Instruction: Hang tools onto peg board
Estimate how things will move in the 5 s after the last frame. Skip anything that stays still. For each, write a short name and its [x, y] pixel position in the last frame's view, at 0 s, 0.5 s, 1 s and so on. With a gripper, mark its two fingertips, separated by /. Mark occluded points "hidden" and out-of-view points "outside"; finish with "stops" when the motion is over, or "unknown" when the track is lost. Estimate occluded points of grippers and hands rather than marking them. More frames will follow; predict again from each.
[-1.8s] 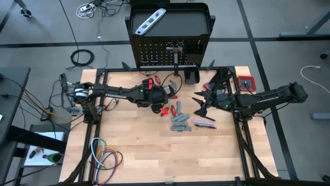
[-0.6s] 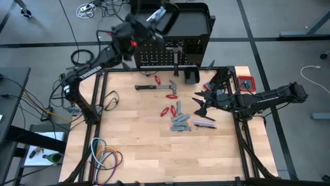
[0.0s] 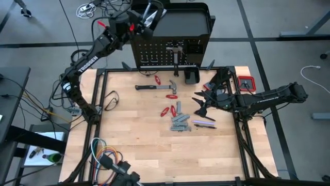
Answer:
black-handled hacksaw: [153, 13] [156, 25] [159, 26] stops
claw hammer: [157, 87] [157, 87] [157, 87] [157, 87] [157, 87] [157, 88] [156, 91] [160, 99] [164, 104] [167, 107] [168, 108]
red T-handle hex key: [172, 97] [172, 97] [172, 97] [172, 97] [172, 97] [172, 97] [172, 97] [167, 104] [165, 109] stops
red T-handle hex key: [166, 112] [166, 112] [166, 112] [166, 112] [166, 112] [166, 112] [166, 112] [163, 117] [161, 121] stops
gray plastic bar: [179, 107] [179, 107] [179, 107] [179, 107] [179, 107] [179, 107] [179, 107] [182, 111] [184, 113] [186, 114] [189, 115]
pile of gray plastic bars: [180, 123] [180, 123] [180, 123] [180, 123] [180, 123] [180, 123] [180, 123] [181, 126] [182, 129] stops
robot's left gripper: [143, 18]/[144, 18] [143, 15]/[150, 20] [169, 52]/[170, 60] [160, 80]/[161, 86] [157, 84]/[159, 89] [154, 83]/[156, 88] [146, 91]/[147, 95] [144, 100]/[145, 103] [152, 103]/[152, 106] [153, 103]/[153, 105] [157, 103]/[157, 106]
robot's right gripper: [192, 98]/[194, 93] [192, 98]/[194, 93] [192, 98]/[195, 93] [192, 98]/[195, 93] [192, 98]/[194, 93] [191, 99]/[193, 94] [189, 100]/[191, 95] [188, 99]/[190, 95] [188, 103]/[189, 98] [185, 105]/[187, 100] [182, 102]/[185, 97]

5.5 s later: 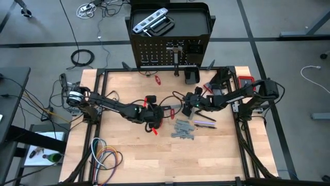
claw hammer: [169, 108] [171, 109] [172, 109] [173, 107] [173, 107] [174, 95] [174, 83] [173, 72] [173, 65] stops
robot's left gripper: [160, 106]/[160, 108] [163, 102]/[167, 111] [169, 104]/[172, 111] [170, 105]/[172, 111] [171, 103]/[172, 106] [171, 96]/[172, 98] [166, 81]/[169, 83] [170, 73]/[173, 74] [172, 68]/[175, 69] [173, 69]/[176, 70] [172, 72]/[176, 73]
robot's right gripper: [183, 100]/[183, 99] [183, 98]/[184, 97] [182, 97]/[183, 96] [182, 95]/[182, 94] [182, 95]/[183, 91] [190, 90]/[194, 84] [200, 87]/[206, 82] [198, 88]/[203, 83] stops

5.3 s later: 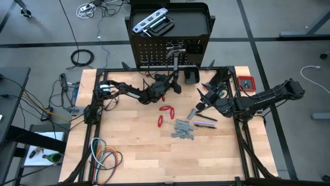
red T-handle hex key: hidden hidden hidden hidden hidden [157, 80] [157, 80] [159, 83] [158, 90] stops
robot's left gripper: [174, 74]/[178, 76] [174, 76]/[178, 78] [167, 74]/[174, 77] [162, 76]/[168, 81] [152, 87]/[155, 93] [148, 82]/[150, 87] [148, 83]/[150, 88] [149, 88]/[149, 88] [155, 87]/[155, 87] [155, 91]/[156, 93] [152, 93]/[154, 96]
robot's right gripper: [197, 89]/[202, 84] [197, 88]/[202, 84] [197, 89]/[201, 85] [195, 92]/[199, 87] [190, 100]/[193, 94] stops

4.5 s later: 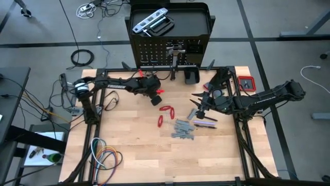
red T-handle hex key: [157, 90] [157, 89] [163, 94] [174, 92] [177, 93] [178, 94] [179, 95] [179, 95] [179, 96] [179, 94] [166, 79]
robot's left gripper: [155, 91]/[156, 93] [152, 93]/[154, 96] [161, 97]/[161, 97] [170, 92]/[170, 92] [173, 94]/[173, 94] [176, 97]/[176, 97] [174, 97]/[174, 98] [168, 96]/[170, 102] [169, 92]/[171, 96] [170, 95]/[171, 95] [159, 90]/[159, 90]
robot's right gripper: [190, 100]/[192, 95] [190, 100]/[192, 95] [189, 102]/[191, 97] [182, 105]/[183, 100] [179, 100]/[181, 94] [178, 98]/[179, 94] [178, 97]/[179, 95] [178, 97]/[179, 95] [178, 98]/[179, 96] [178, 99]/[179, 95] [183, 96]/[186, 88]

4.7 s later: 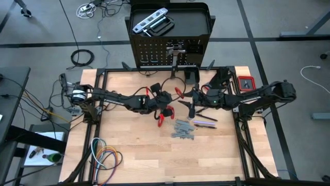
red T-handle hex key: [179, 93] [158, 69] [144, 54] [141, 52] [141, 51] [140, 50] [140, 50] [140, 49] [141, 47] [141, 43] [139, 44]
robot's left gripper: [170, 94]/[170, 94] [153, 79]/[153, 79] [147, 57]/[147, 57] [143, 49]/[143, 49] [144, 48]/[144, 48] [144, 48]/[144, 48] [143, 47]/[143, 47] [144, 47]/[144, 47] [147, 48]/[147, 48] stops
robot's right gripper: [178, 101]/[180, 95] [183, 95]/[187, 88] [179, 99]/[182, 91] [179, 99]/[181, 92] [179, 99]/[181, 91] [179, 99]/[182, 92] [179, 100]/[181, 92] [179, 99]/[181, 92] [178, 99]/[181, 92] [179, 101]/[181, 94] [179, 103]/[181, 95]

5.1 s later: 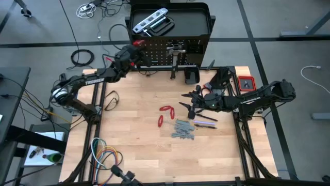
red T-handle hex key: [161, 121] [161, 121] [161, 121] [161, 121] [161, 121] [161, 121] [161, 121] [161, 121] [164, 123] [168, 126] [168, 126]
red T-handle hex key: [172, 113] [172, 113] [172, 113] [172, 113] [172, 113] [172, 113] [172, 113] [172, 113] [174, 110] [177, 107] [158, 74]
robot's left gripper: [146, 48]/[146, 48] [143, 47]/[143, 47] [146, 47]/[146, 47] [145, 46]/[145, 46] [143, 47]/[146, 49] [134, 66]/[139, 70] [153, 103]/[156, 108] [160, 110]/[162, 115] [161, 113]/[162, 113] [164, 108]/[164, 108] [148, 82]/[148, 82]

